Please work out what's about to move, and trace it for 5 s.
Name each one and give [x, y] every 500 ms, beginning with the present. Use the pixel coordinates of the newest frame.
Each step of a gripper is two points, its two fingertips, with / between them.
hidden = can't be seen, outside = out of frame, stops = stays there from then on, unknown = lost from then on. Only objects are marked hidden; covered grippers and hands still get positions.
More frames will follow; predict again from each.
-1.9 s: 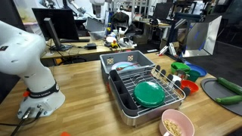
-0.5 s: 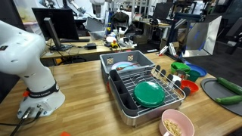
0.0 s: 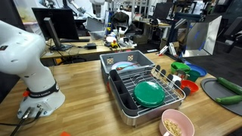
black two-finger robot gripper: [226, 53]/[240, 65] [212, 55]/[236, 66] [204, 65]/[227, 75] [204, 66]/[227, 76] [202, 74]/[223, 85] [193, 82]/[210, 91] [189, 85]/[206, 94] [189, 86]/[204, 95] [191, 86]/[199, 92] [194, 88]/[196, 90] [196, 88]/[198, 90]

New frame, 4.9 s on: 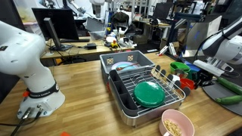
red plastic colander bowl: [186, 84] [196, 93] [206, 99] [212, 102] [213, 105] [212, 112] [205, 114] [207, 117] [213, 121] [211, 121] [207, 120]
black two-finger robot gripper: [195, 87]/[196, 89] [206, 94]/[208, 97] [216, 99]/[218, 101] [223, 102]/[226, 105] [223, 105]/[226, 106] [220, 111]/[222, 111] [209, 111]/[211, 110] [207, 113]/[209, 111] [211, 115]/[213, 114] [209, 115]/[210, 114] [206, 115]/[207, 113]

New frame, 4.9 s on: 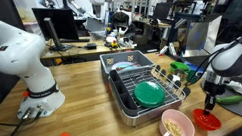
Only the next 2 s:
black two-finger robot gripper: [206, 115]/[207, 113] [205, 115]/[205, 110] [207, 112]/[206, 106] [211, 106]/[215, 101] [215, 99]/[224, 97]

